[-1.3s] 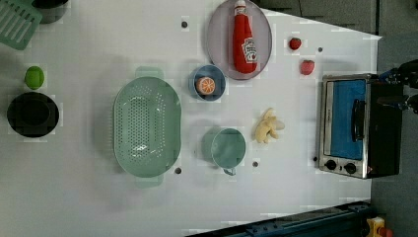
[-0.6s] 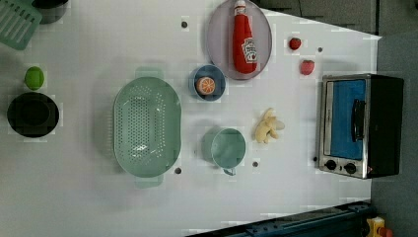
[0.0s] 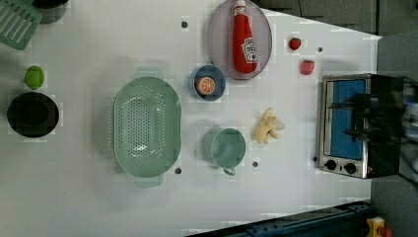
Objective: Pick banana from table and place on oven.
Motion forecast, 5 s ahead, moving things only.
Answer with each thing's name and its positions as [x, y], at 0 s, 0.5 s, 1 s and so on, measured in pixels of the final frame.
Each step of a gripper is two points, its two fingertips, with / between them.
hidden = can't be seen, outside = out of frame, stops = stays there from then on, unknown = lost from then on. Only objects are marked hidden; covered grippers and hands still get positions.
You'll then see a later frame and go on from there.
peeled toy banana: [268, 127] [268, 127] [268, 127] [268, 129] [293, 131] [325, 132] [395, 127] [405, 118] [410, 129] [415, 142] [405, 143]
black robot gripper: [330, 107]/[344, 132] [284, 115]/[300, 136] [267, 117]/[282, 135] [260, 124]/[271, 136] [284, 127]/[295, 137] [316, 127]/[328, 138] [388, 120]/[401, 135] [398, 110]/[413, 125] [404, 124]/[415, 137] [412, 137]/[416, 151] [409, 127]/[416, 151]

